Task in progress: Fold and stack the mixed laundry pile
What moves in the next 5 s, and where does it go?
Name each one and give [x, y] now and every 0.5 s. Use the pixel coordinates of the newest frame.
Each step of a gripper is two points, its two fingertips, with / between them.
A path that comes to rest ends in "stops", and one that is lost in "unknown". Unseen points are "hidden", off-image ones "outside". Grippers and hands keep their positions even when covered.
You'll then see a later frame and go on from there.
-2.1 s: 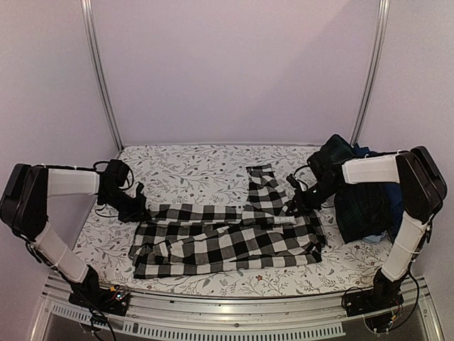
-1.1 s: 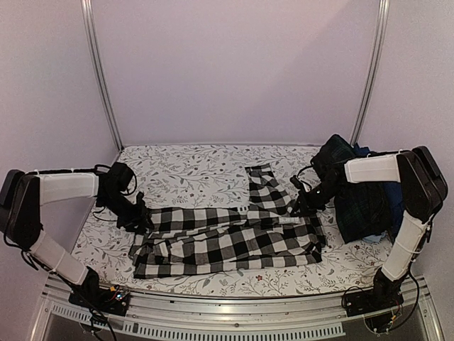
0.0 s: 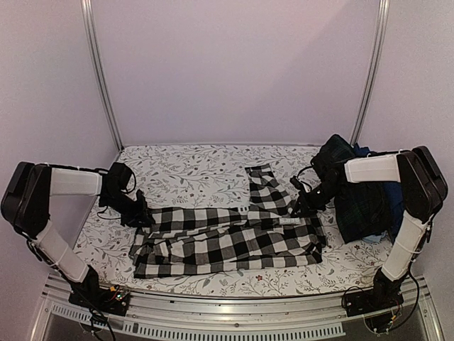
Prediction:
robot's left gripper: [152, 225]/[155, 223] [154, 225]/[154, 225] [150, 231]/[150, 231] [146, 231]/[157, 224] [139, 196]/[159, 183] [138, 195]/[159, 183] [135, 187]/[157, 176] [147, 145]/[165, 139] [214, 156]/[228, 171] [236, 170]/[240, 176] [279, 198]/[279, 198]
robot's right gripper: [293, 216]/[293, 216] [293, 216]/[293, 216] [295, 211]/[295, 211] [292, 211]/[301, 212] [273, 154]/[284, 156] [264, 164]/[276, 164] [261, 170]/[261, 170] [255, 141]/[255, 141] [243, 161]/[243, 161] [248, 167]/[248, 167] [275, 138]/[278, 131]

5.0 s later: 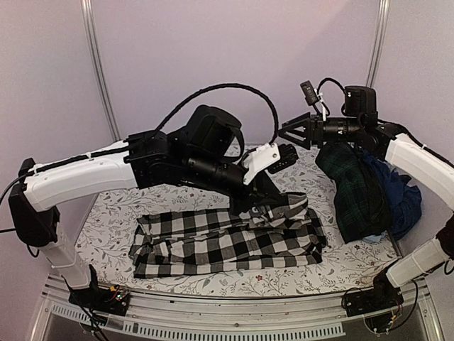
black-and-white checked shirt: [231, 238] [230, 240] [230, 240] [230, 240] [230, 240] [227, 238] [217, 228] [213, 222] [213, 221] [224, 227] [237, 234]
robot's left gripper: [281, 199]/[281, 199] [295, 246]/[295, 246] [231, 226]/[231, 226] [183, 234]/[183, 234] [165, 235]/[172, 233] [185, 199]/[203, 199] [165, 196]/[182, 192] [164, 202]/[177, 201] [179, 213]/[186, 214] [202, 240]/[207, 241] [214, 214]/[224, 214]
robot's right gripper: [277, 135]/[281, 129] [273, 162]/[276, 161] [273, 173]/[279, 172] [274, 183]/[280, 182] [265, 207]/[271, 205] [269, 217]/[277, 217] [261, 215]/[270, 215] [248, 178]/[258, 176] [255, 194]/[264, 193] [254, 195]/[262, 194] [254, 182]/[262, 181]

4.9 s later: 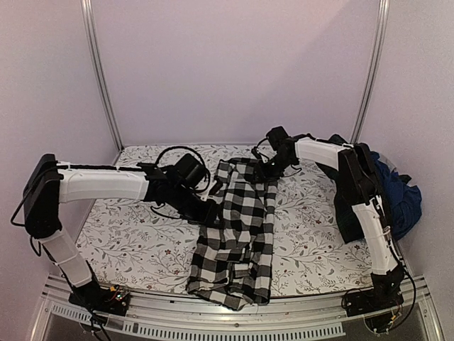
black-and-white checked shirt: [237, 234] [237, 234] [240, 224] [238, 215] [236, 206] [236, 206] [236, 206] [236, 206] [235, 199] [235, 184] [234, 180]
robot's left gripper: [213, 224]/[224, 226] [227, 210]/[234, 209] [222, 213]/[229, 212] [214, 192]/[220, 190] [192, 195]/[201, 192] [190, 243]/[200, 237] [200, 249]/[208, 244] [206, 256]/[207, 255] [209, 241]/[209, 241] [210, 197]/[210, 197] [209, 171]/[209, 171]
robot's right gripper: [253, 182]/[261, 181] [250, 192]/[257, 193] [249, 193]/[255, 194] [246, 180]/[253, 181] [265, 180]/[275, 184] [273, 232]/[283, 237] [265, 240]/[274, 246] [268, 254]/[269, 255] [268, 237]/[268, 237] [263, 190]/[264, 190] [259, 172]/[259, 172]

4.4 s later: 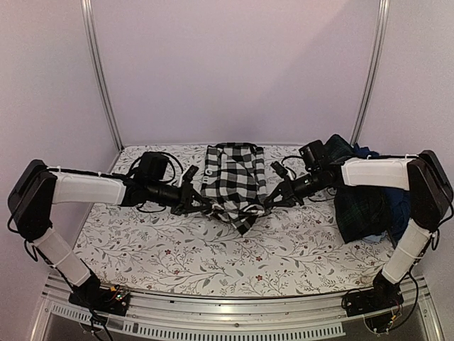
black-and-white checked shirt: [235, 185] [234, 181] [233, 177] [233, 173] [233, 173] [229, 182] [230, 204] [231, 210] stops
robot's left gripper: [210, 207]/[210, 207] [209, 174]/[209, 174] [209, 173]/[209, 173] [192, 173]/[204, 161] [191, 194]/[203, 185] [204, 205]/[204, 205] [185, 235]/[196, 229] [193, 202]/[206, 201] [201, 192]/[209, 201] [208, 193]/[214, 203] [215, 200]/[216, 203]
robot's right gripper: [266, 204]/[266, 204] [261, 170]/[261, 170] [257, 176]/[257, 176] [261, 165]/[270, 172] [257, 181]/[266, 188] [257, 203]/[258, 203] [267, 231]/[274, 235] [258, 208]/[265, 208] [258, 216]/[264, 207] [247, 218]/[252, 207] [244, 216]/[246, 211]

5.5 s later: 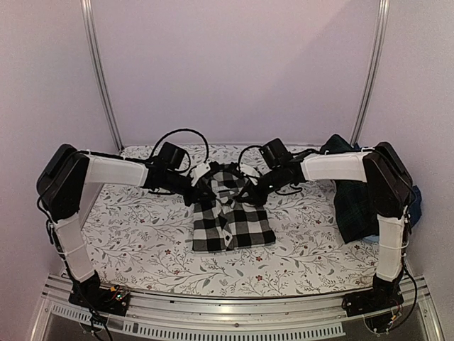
robot's left gripper: [215, 197]/[215, 198] [210, 194]/[215, 206] [212, 201]/[212, 201] [219, 194]/[219, 194] [224, 194]/[224, 194] [222, 194]/[223, 195] [199, 165]/[215, 174] [175, 127]/[191, 129] [224, 227]/[233, 222] [225, 235]/[233, 224] [227, 200]/[234, 190]
robot's right gripper: [238, 200]/[238, 200] [236, 205]/[237, 205] [235, 201]/[236, 201] [232, 198]/[233, 197] [241, 184]/[248, 182] [248, 178]/[254, 179] [236, 186]/[240, 188] [249, 168]/[252, 172] [242, 212]/[244, 221] [241, 226]/[245, 236] [238, 189]/[241, 198]

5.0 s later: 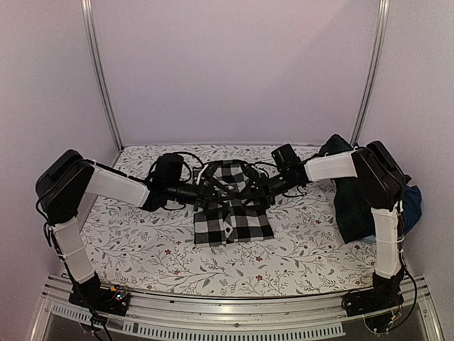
black-and-white checked shirt: [231, 205] [231, 208] [234, 217] [235, 222] stops
robot's left gripper: [227, 207]/[234, 197] [227, 205]/[235, 194] [214, 224]/[224, 217] [194, 193]/[211, 199] [200, 213]/[213, 213] [214, 216]/[217, 215] [211, 225]/[211, 225] [217, 214]/[217, 214] [217, 214]/[217, 214] [203, 197]/[213, 199] [211, 220]/[221, 240]
robot's right gripper: [239, 198]/[243, 208] [234, 199]/[237, 206] [243, 224]/[247, 231] [234, 191]/[238, 194] [218, 201]/[224, 204] [225, 208]/[231, 213] [222, 205]/[227, 211] [219, 210]/[224, 216] [221, 209]/[221, 210] [234, 201]/[234, 202] [237, 215]/[238, 215]

